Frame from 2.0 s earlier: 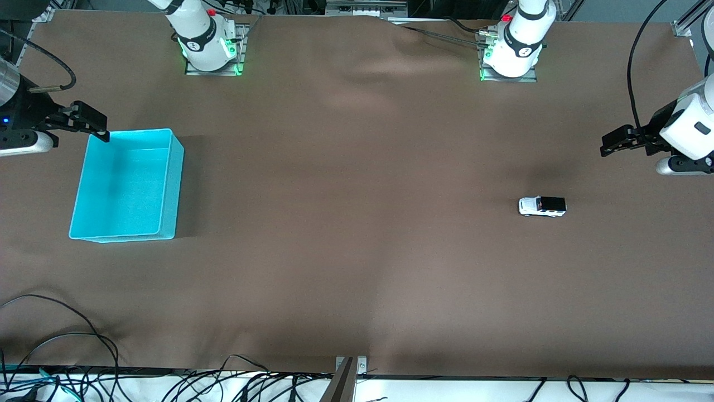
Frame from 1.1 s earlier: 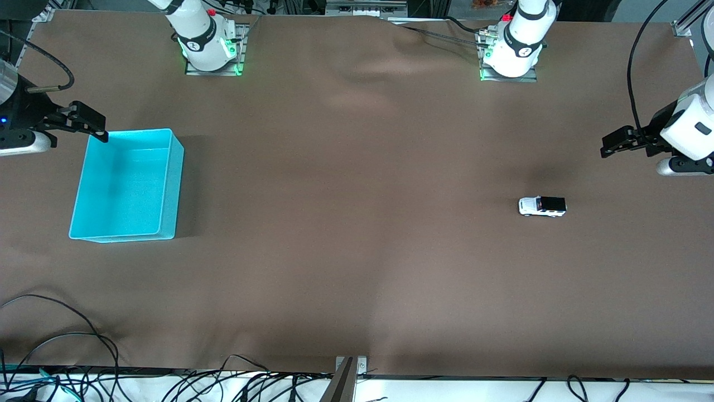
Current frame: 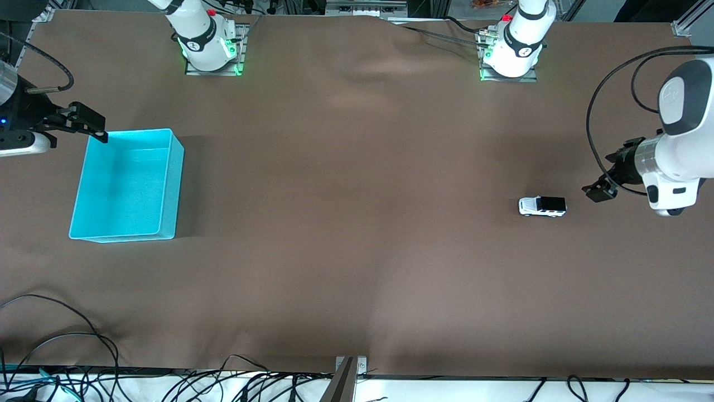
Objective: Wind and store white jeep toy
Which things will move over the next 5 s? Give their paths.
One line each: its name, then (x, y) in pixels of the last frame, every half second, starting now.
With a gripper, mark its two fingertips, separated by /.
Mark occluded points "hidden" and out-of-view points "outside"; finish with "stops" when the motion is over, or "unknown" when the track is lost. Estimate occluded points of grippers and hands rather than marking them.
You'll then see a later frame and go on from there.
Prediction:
white jeep toy: (542, 207) (542, 207) (542, 207) (542, 207) (542, 207) (542, 207) (530, 208) (516, 206) (514, 204) (523, 205) (536, 205)
robot's left gripper: (585, 189)/(607, 160) (576, 208)/(581, 175) (563, 213)/(563, 183) (556, 218)/(552, 189) (550, 218)/(547, 194) (546, 213)/(544, 199) (542, 217)/(541, 202) (513, 211)/(512, 196) (515, 211)/(513, 196) (525, 211)/(524, 197) (538, 211)/(537, 197)

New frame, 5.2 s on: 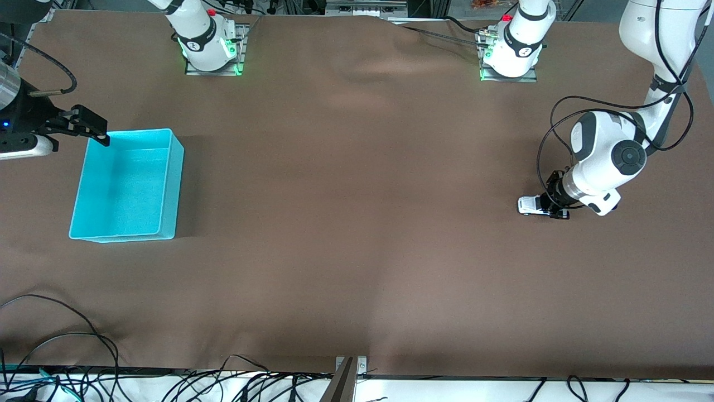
white jeep toy: (541, 205) (562, 205) (585, 207) (597, 207) (589, 207) (552, 206) (490, 204) (411, 203) (323, 201) (237, 201) (200, 201)
robot's left gripper: (545, 212)/(544, 197) (567, 212)/(565, 198) (591, 213)/(589, 199) (604, 213)/(602, 199) (610, 216)/(607, 193) (642, 223)/(643, 191) (654, 229)/(664, 196) (648, 227)/(675, 203) (642, 217)/(681, 201) stops

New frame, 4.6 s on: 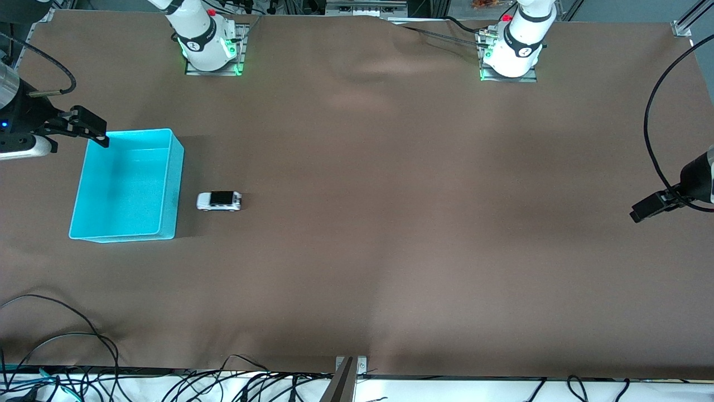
white jeep toy: (220, 201) (195, 201) stops
robot's left gripper: (635, 217)/(675, 203) (638, 216)/(678, 201) (642, 213)/(679, 198) (630, 188)/(671, 178) (623, 164)/(667, 158) (600, 168)/(643, 164) (608, 166)/(652, 166) (608, 166)/(653, 167) (612, 165)/(657, 166) (609, 159)/(653, 160) (608, 157)/(653, 159)
robot's right gripper: (59, 149)/(105, 143) (59, 149)/(105, 143) (59, 149)/(105, 143) (59, 149)/(105, 143) (60, 148)/(106, 144) (59, 148)/(106, 144) (69, 156)/(114, 151) (75, 163)/(119, 158) (115, 180)/(155, 177) (143, 180)/(177, 184) (170, 186)/(199, 196)

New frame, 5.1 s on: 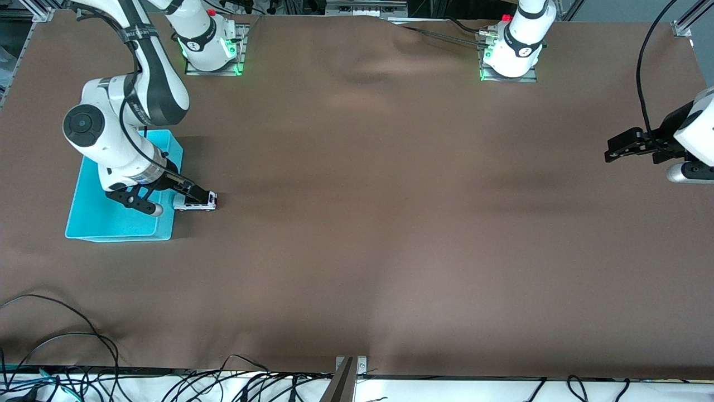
robot's right gripper: (173, 186)/(200, 198) (186, 190)/(203, 211) (193, 189)/(202, 214) (197, 179)/(203, 205) (192, 179)/(196, 206) (195, 182)/(199, 207) (194, 185)/(197, 210) (195, 193)/(197, 207) (189, 196)/(190, 211) stops

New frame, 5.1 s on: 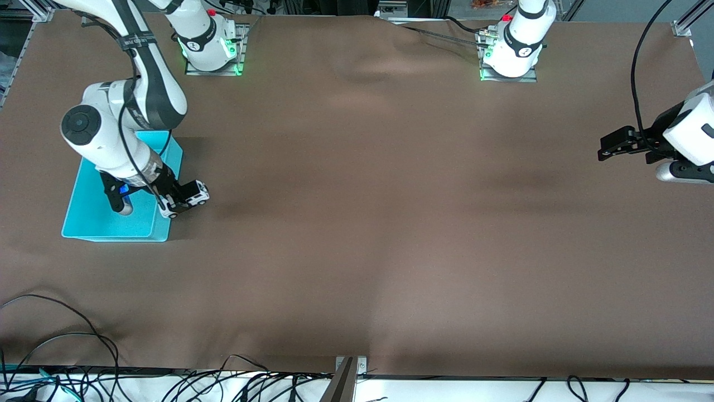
white jeep toy: (184, 199) (161, 188) (126, 180) (114, 167) (123, 169) (129, 171) stops
robot's right gripper: (181, 193)/(188, 207) (156, 182)/(167, 194) (120, 175)/(134, 184) (108, 162)/(124, 167) (116, 168)/(132, 172) (121, 169)/(138, 174) (110, 166)/(138, 175) (112, 170)/(143, 177) (107, 169)/(139, 177) (104, 168)/(138, 176) (94, 159)/(128, 168)

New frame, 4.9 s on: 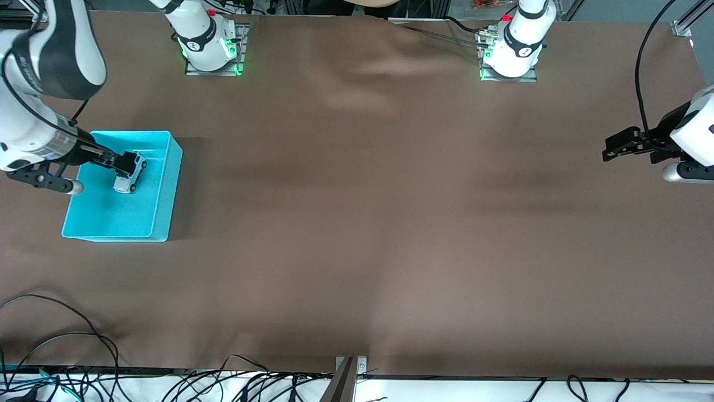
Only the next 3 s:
robot's right gripper: (96, 161)/(131, 170) (73, 143)/(108, 153) (71, 141)/(107, 148) (103, 149)/(145, 149) (89, 149)/(131, 151) (87, 147)/(129, 149) (78, 148)/(120, 151)

